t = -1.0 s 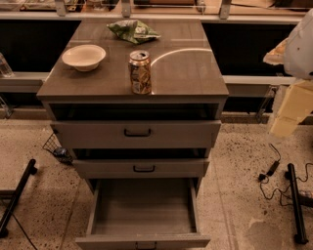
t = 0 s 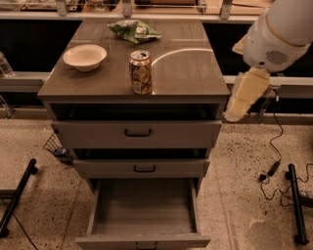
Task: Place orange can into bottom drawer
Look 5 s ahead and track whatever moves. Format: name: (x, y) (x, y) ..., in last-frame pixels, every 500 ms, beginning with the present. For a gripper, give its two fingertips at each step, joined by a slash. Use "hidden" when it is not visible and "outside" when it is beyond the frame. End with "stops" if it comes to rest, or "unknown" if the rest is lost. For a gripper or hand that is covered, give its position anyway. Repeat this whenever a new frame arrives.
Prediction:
orange can: (140, 72) (140, 72) (140, 72) (140, 72) (140, 72) (140, 73) (140, 74) (143, 81) (150, 91) (147, 105) (155, 132)
robot gripper: (231, 118)/(233, 49) (201, 103)/(207, 51) (171, 89)/(181, 53) (146, 79)/(160, 54) (134, 77)/(147, 53) (125, 74)/(137, 54) (126, 69)/(131, 59) (128, 77)/(133, 63) (134, 88)/(140, 72) (134, 103)/(140, 85) (144, 132)/(149, 112)

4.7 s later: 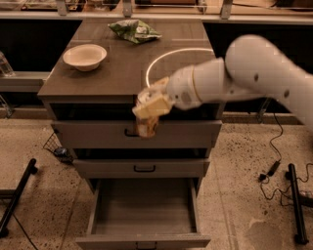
orange can: (148, 114) (158, 141) (163, 157) (167, 169) (168, 179) (169, 185) (172, 193) (172, 200) (170, 205) (169, 209) (169, 210)
robot gripper: (135, 112)/(141, 94) (148, 142)/(154, 122) (154, 160)/(159, 138) (157, 176)/(163, 153) (160, 187)/(165, 165) (161, 192)/(166, 171) (163, 201)/(168, 181) (164, 208)/(169, 190) (162, 213)/(167, 196) (161, 217)/(166, 200) (161, 217)/(167, 200)

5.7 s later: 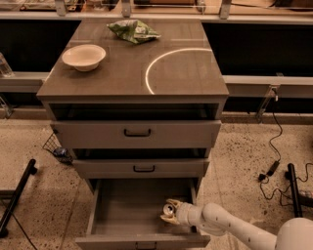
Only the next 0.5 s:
robot gripper: (161, 217)/(167, 201) (162, 224)/(175, 192)

